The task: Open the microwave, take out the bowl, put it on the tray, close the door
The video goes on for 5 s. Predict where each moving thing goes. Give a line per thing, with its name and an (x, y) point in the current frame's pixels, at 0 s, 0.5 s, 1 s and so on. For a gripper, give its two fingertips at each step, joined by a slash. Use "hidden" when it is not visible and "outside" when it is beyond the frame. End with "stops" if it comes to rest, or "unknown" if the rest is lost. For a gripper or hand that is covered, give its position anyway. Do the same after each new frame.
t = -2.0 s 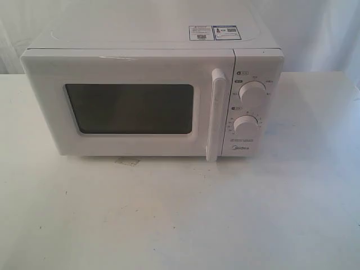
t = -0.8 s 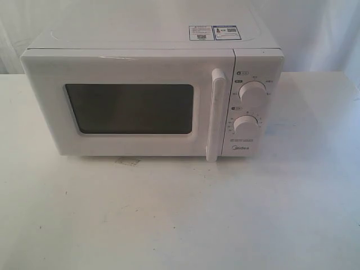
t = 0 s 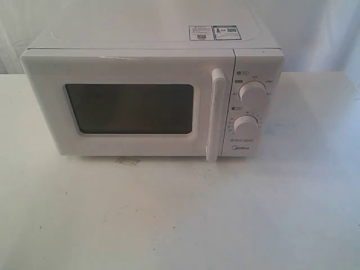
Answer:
robot's right gripper: outside outside outside outside (324, 93)/(324, 93) (240, 101)/(240, 101) (236, 99)/(236, 99) (233, 94)/(239, 86) (212, 109)/(224, 95) (195, 110)/(210, 94) (205, 100)/(212, 94)

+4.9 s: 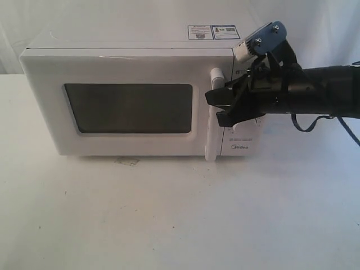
white microwave door: (132, 105) (131, 107) (129, 116) (130, 114) (126, 121) (123, 128) (109, 142) (91, 155) (70, 163) (48, 165) (36, 164)
robot's right gripper: (205, 100)/(212, 95) (199, 107)/(205, 101) (193, 134)/(196, 128) (191, 141)/(199, 127) (219, 178)/(227, 163) (228, 105)/(228, 105) (200, 130)/(200, 130) (185, 145)/(185, 145) (129, 188)/(129, 187) (84, 222)/(84, 222) (40, 249)/(40, 249)

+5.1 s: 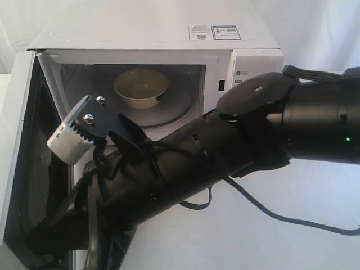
robot's right gripper: (30, 248)/(30, 248) (96, 184)/(96, 184) (95, 120)/(95, 120) (109, 155)/(109, 155) (137, 143)/(137, 143) (133, 123)/(133, 123) (135, 125)/(136, 111) (135, 139)/(138, 112) (134, 128)/(139, 101) (132, 122)/(138, 95) (128, 124)/(133, 97)

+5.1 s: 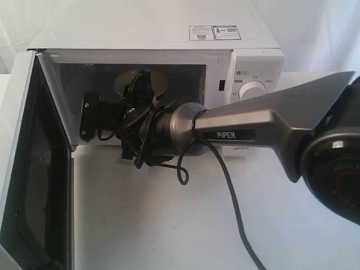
cream bowl: (141, 88) (141, 88) (141, 88) (141, 88) (141, 88) (143, 87) (148, 83) (147, 81) (138, 82) (129, 83) (137, 94)
robot's right gripper: (127, 124)/(133, 98) (126, 118)/(132, 94) (133, 115)/(139, 91) (132, 114)/(139, 91) (137, 112)/(144, 89) (138, 112)/(143, 96) (140, 105)/(141, 104) (140, 105)/(141, 104) (138, 103)/(138, 101) (119, 109)/(119, 107) (126, 123)/(126, 121)

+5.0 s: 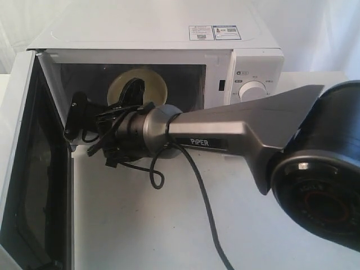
cream bowl: (137, 94) hidden hidden (237, 150) (248, 146) (258, 141) (285, 142) (324, 154) (314, 196) (311, 196) (307, 197)
robot's right gripper: (126, 123)/(126, 121) (134, 136)/(135, 134) (162, 178)/(163, 175) (212, 183)/(213, 181) (217, 173)/(218, 170) (221, 173)/(223, 170) (250, 175)/(252, 173) (286, 175)/(288, 173) (277, 205)/(280, 204) (275, 205)/(277, 204) (269, 206)/(271, 205)

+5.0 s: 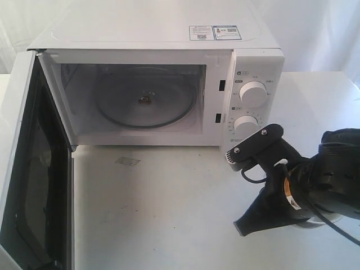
white microwave door: (35, 163) (35, 163) (35, 163) (35, 163) (35, 163) (35, 163) (35, 163) (35, 163) (100, 149) (126, 122) (124, 127)
cream bowl: (308, 197) (299, 200) (297, 202) (296, 203) stops
robot's left gripper: outside outside outside outside outside outside outside outside (19, 135)/(20, 136) outside outside
robot's right gripper: (269, 206)/(271, 205) (261, 211)/(263, 210) (255, 216)/(269, 206) (258, 187)/(277, 180) (281, 123)/(281, 123) (296, 109)/(296, 109) (295, 108)/(295, 108) (296, 108)/(297, 108) (297, 108)/(297, 108) (241, 90)/(241, 90) (166, 114)/(166, 114)

